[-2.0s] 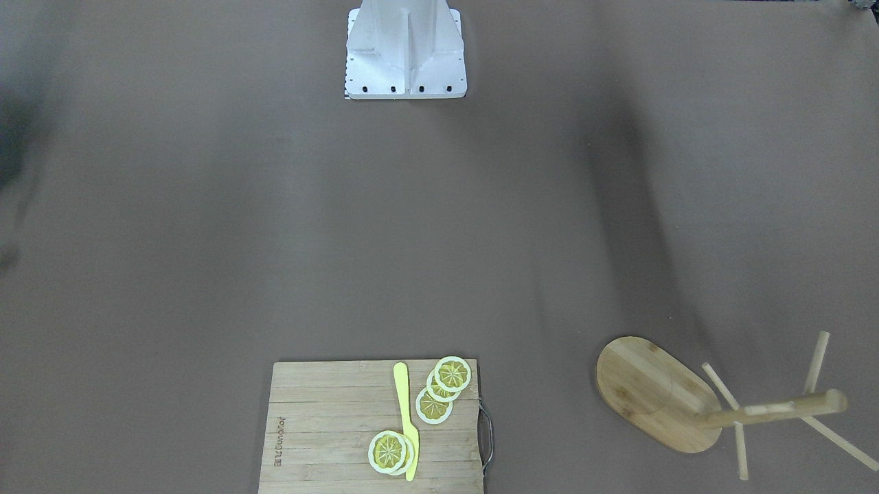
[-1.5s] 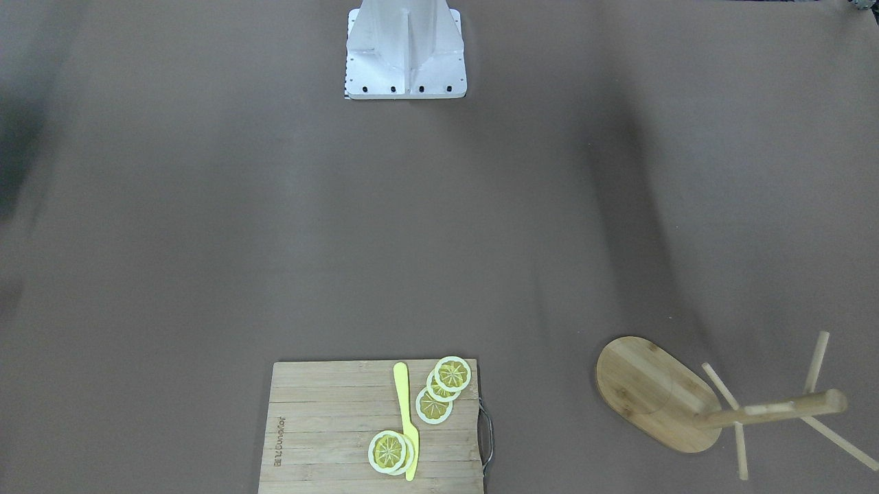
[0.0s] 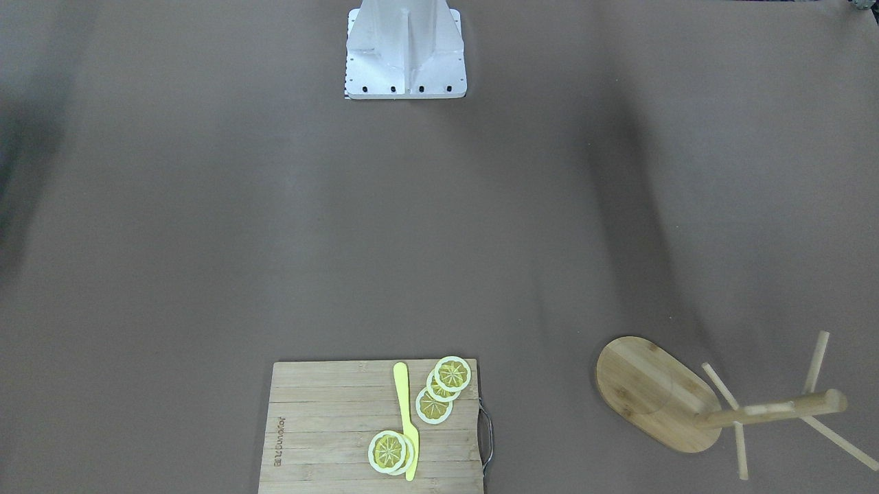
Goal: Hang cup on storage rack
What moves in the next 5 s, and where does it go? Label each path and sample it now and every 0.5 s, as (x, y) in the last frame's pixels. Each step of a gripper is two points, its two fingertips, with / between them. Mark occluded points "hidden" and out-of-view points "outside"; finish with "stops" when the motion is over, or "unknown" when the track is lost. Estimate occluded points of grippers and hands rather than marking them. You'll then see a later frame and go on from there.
blue mug: hidden hidden hidden hidden hidden (185, 247) (263, 242) (341, 237) (414, 231) (427, 223) (432, 222)
robot's right gripper: outside outside outside outside (41, 254)/(37, 254) (198, 241)/(195, 239) (288, 219)/(286, 217) (368, 232)/(367, 230) (422, 233)/(421, 231) (439, 227)/(437, 225) (445, 227)/(444, 225)

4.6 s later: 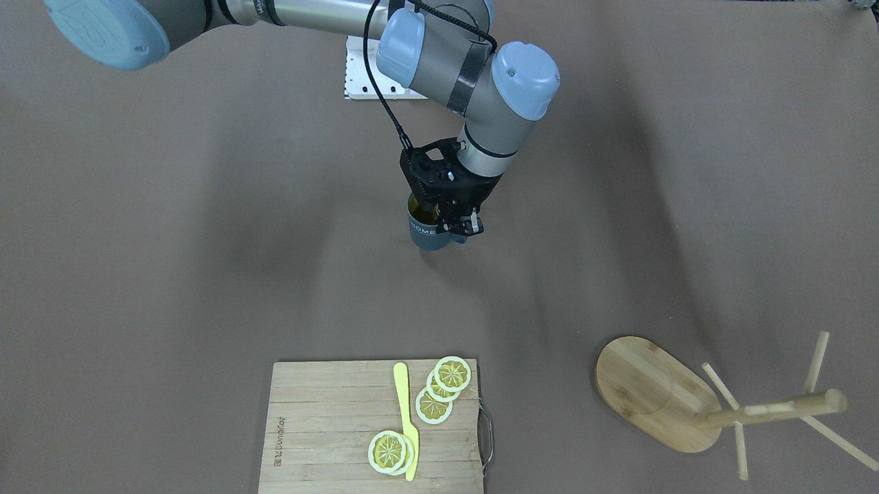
robot's left gripper: outside outside outside outside outside outside outside (868, 228)/(812, 201) (771, 244)/(722, 212) (653, 258)/(606, 227) (594, 261)/(550, 230)
robot's right gripper: (440, 227)/(439, 225) (444, 229)/(443, 226) (435, 236)/(434, 234) (433, 239)/(432, 236) (435, 239)/(433, 236) (450, 252)/(426, 221) (402, 276)/(358, 242) (287, 278)/(230, 256) (154, 278)/(86, 268) outside outside

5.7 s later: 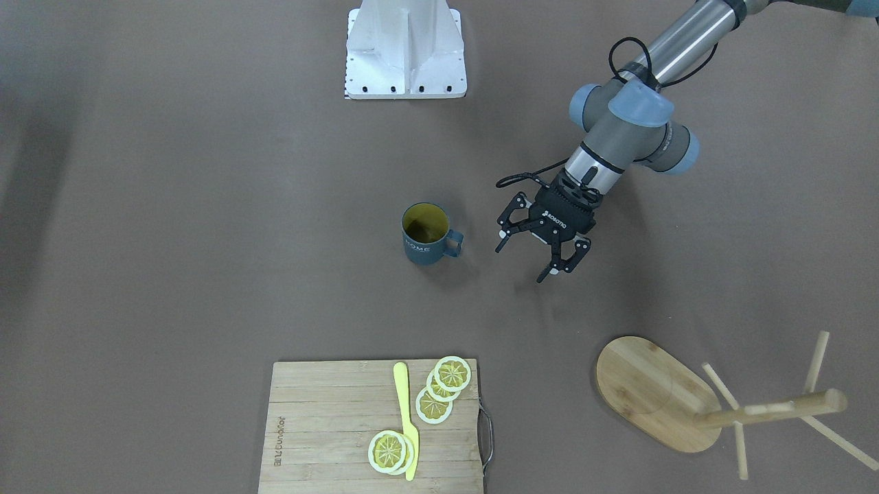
robot's left gripper: (538, 280)/(500, 253) (516, 269)/(481, 242) (495, 256)/(465, 232) (476, 248)/(454, 230) (467, 246)/(451, 233) (464, 248)/(448, 235) (473, 259)/(457, 246) (469, 262)/(452, 249) (466, 265)/(451, 253) (464, 266)/(450, 254) (456, 259)/(454, 258)

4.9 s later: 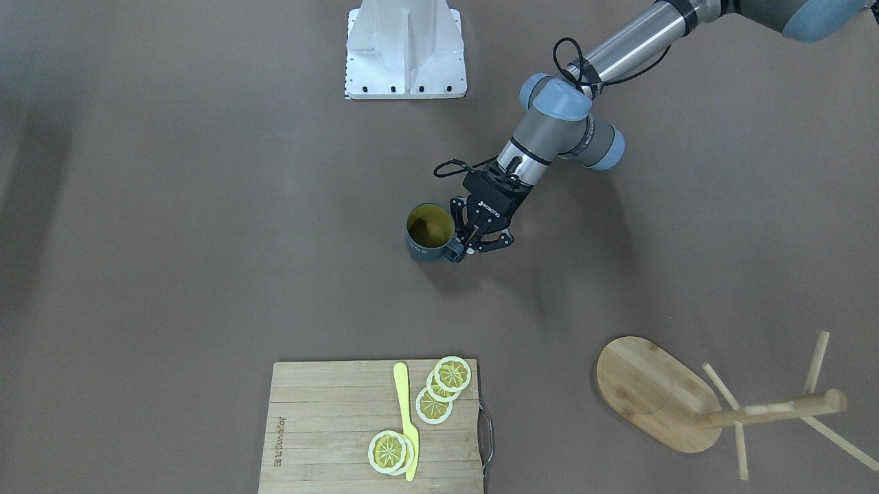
blue mug: (431, 232) (427, 233) (423, 234) (431, 247) (478, 283) (525, 320) (585, 350) (648, 378) (677, 393) (701, 405) (717, 406)
robot's left gripper: (456, 260)/(454, 258) (449, 254)/(447, 253) (440, 244)/(438, 243) (444, 250)/(442, 250) (466, 265)/(465, 265) (508, 298)/(507, 299) (541, 326)/(542, 328) (593, 346)/(595, 348) (631, 369)/(633, 371) (646, 379)/(648, 381) (657, 382)/(660, 384)

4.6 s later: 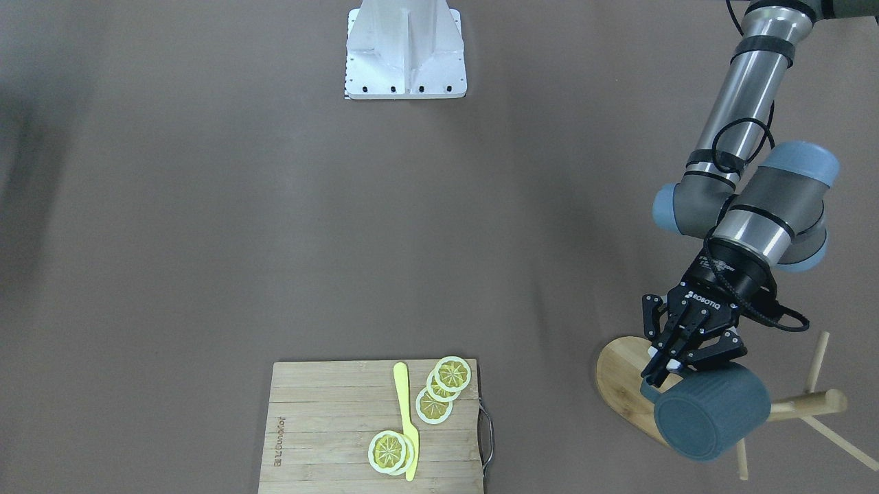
blue mug: (709, 409) (720, 405) (731, 401) (735, 400) (737, 402) (737, 408) stops
robot's left gripper: (648, 381)/(651, 383) (661, 381)/(664, 383) (670, 375)/(673, 377) (675, 372)/(678, 374) (677, 374)/(680, 375) (677, 374)/(680, 376) (663, 365)/(693, 382) (651, 343)/(708, 373) (645, 294)/(700, 317) (645, 245)/(679, 242) (681, 228)/(674, 194)

